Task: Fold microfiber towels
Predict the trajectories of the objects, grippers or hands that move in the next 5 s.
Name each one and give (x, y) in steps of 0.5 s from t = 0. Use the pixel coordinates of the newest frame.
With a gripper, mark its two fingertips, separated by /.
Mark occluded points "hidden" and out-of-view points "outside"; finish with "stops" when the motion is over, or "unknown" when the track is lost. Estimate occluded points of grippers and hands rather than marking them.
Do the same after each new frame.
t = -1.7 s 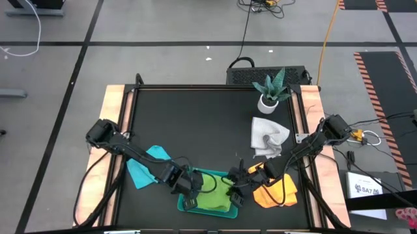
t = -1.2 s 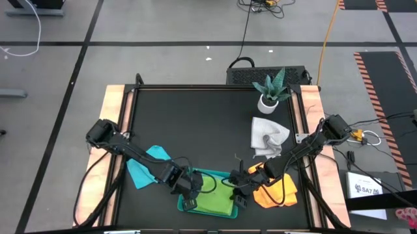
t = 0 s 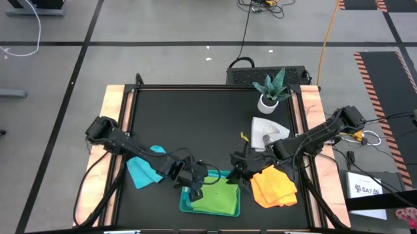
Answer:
robot's left gripper: (202, 178)/(203, 183) (198, 173)/(200, 178) (202, 176)/(203, 182) (195, 170)/(197, 176) (196, 168)/(199, 173) (164, 143)/(167, 148) (161, 144)/(164, 148) (156, 142)/(158, 147) (156, 142)/(157, 147) (150, 146)/(152, 151) (158, 145)/(160, 149)
robot's right gripper: (227, 183)/(227, 179) (225, 176)/(226, 174) (228, 176)/(228, 174) (230, 177)/(230, 174) (230, 177)/(230, 174) (225, 172)/(225, 170) (224, 168)/(224, 166) (222, 163)/(223, 161) stops

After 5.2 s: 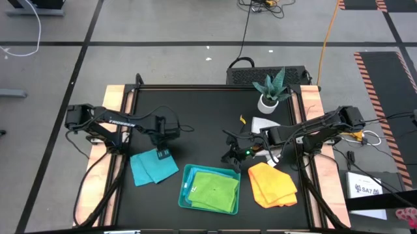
turquoise microfiber towel: (153, 166) (153, 166) (153, 166) (155, 164) (159, 161) (169, 152) (184, 139) (192, 132) stops
robot's left gripper: (161, 144)/(163, 148) (162, 144)/(163, 148) (162, 144)/(163, 148) (159, 146)/(160, 149) (167, 145)/(167, 146) (176, 121)/(176, 122) (177, 115)/(177, 115) (173, 127)/(173, 127) (176, 132)/(176, 133) stops
robot's right gripper: (222, 161)/(222, 158) (222, 161)/(222, 158) (222, 161)/(222, 158) (222, 160)/(222, 158) (221, 159)/(222, 157) (221, 157)/(221, 155) (211, 132)/(212, 129) (219, 106)/(219, 104) (210, 119)/(209, 118) (204, 123)/(204, 122) (202, 123)/(202, 118)

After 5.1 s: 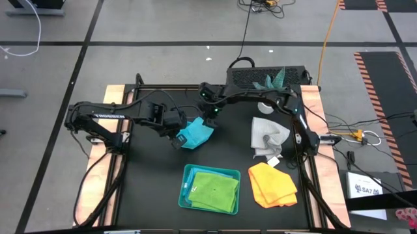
turquoise microfiber towel: (194, 132) (194, 132) (194, 132) (194, 132) (194, 132) (194, 133) (194, 134) (194, 136) (194, 139) (193, 143) (192, 145)
robot's left gripper: (176, 133)/(177, 133) (176, 133)/(176, 133) (176, 133)/(176, 133) (176, 133)/(177, 133) (176, 133)/(177, 133) (176, 133)/(176, 133) (178, 132)/(178, 132) (179, 140)/(179, 140) (182, 139)/(182, 140) (182, 144)/(182, 144) (182, 144)/(182, 144)
robot's right gripper: (202, 125)/(202, 119) (206, 127)/(207, 122) (212, 126)/(214, 123) (210, 125)/(212, 122) (210, 127)/(213, 124) (214, 133)/(217, 131) (193, 122)/(193, 121) (191, 131)/(189, 127) (191, 136)/(188, 130) (190, 136)/(188, 131) (190, 141)/(189, 138)

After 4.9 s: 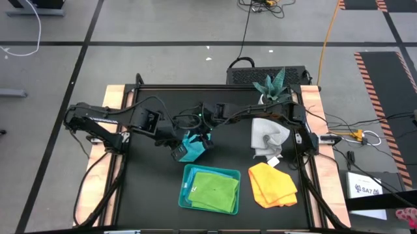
turquoise microfiber towel: (192, 146) (191, 141) (190, 137) (188, 136) (190, 136) (190, 134) stops
robot's left gripper: (182, 144)/(182, 144) (180, 139)/(180, 139) (177, 122)/(178, 122) (175, 115)/(175, 115) (175, 117)/(175, 117) (175, 117)/(175, 117) (182, 111)/(182, 111) stops
robot's right gripper: (190, 142)/(188, 138) (194, 126)/(194, 126) (202, 121)/(202, 121) (206, 135)/(206, 135) (211, 137)/(209, 133) (213, 140)/(212, 135) (214, 148)/(215, 145) (206, 143)/(208, 142) (204, 145)/(206, 143) (205, 139)/(207, 135) (207, 137)/(209, 133)

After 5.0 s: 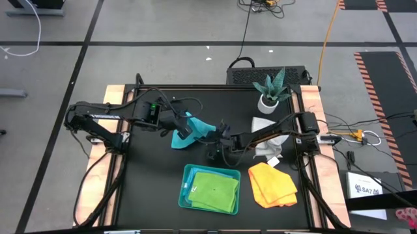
turquoise microfiber towel: (192, 131) (192, 131) (192, 131) (192, 131) (192, 131) (193, 132) (195, 133) (198, 134) (201, 135) stops
robot's left gripper: (185, 113)/(185, 113) (185, 113)/(185, 113) (185, 113)/(185, 113) (185, 114)/(185, 114) (185, 114)/(185, 114) (185, 114)/(185, 114) (185, 114)/(185, 114) (194, 115)/(194, 116) (196, 120)/(196, 120) stops
robot's right gripper: (207, 137)/(209, 133) (204, 138)/(206, 134) (204, 138)/(207, 135) (204, 141)/(206, 138) (203, 144)/(205, 140) (204, 136)/(207, 132) (202, 138)/(205, 135) (209, 141)/(211, 137) (211, 136)/(213, 133) (213, 129)/(215, 126) (213, 132)/(214, 130)

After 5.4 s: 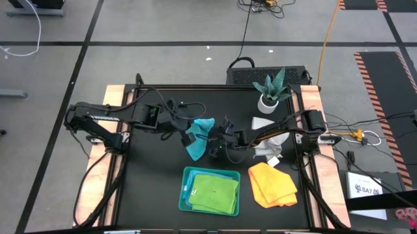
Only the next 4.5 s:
turquoise microfiber towel: (199, 137) (199, 137) (198, 136) (197, 136) (203, 129) (210, 98) (206, 103) (216, 86) (212, 81) (208, 80)
robot's left gripper: (195, 120)/(195, 120) (195, 121)/(195, 121) (195, 121)/(195, 121) (191, 118)/(191, 118) (189, 110)/(189, 110) (189, 83)/(189, 83) (181, 72)/(181, 72) (189, 66)/(189, 66) (183, 62)/(183, 62) (181, 61)/(181, 61)
robot's right gripper: (209, 136)/(212, 131) (208, 132)/(212, 126) (213, 128)/(216, 124) (215, 122)/(215, 122) (226, 110)/(226, 110) (236, 88)/(236, 88) (235, 97)/(235, 97) (248, 80)/(248, 80) (249, 73)/(249, 73) (247, 67)/(247, 67)

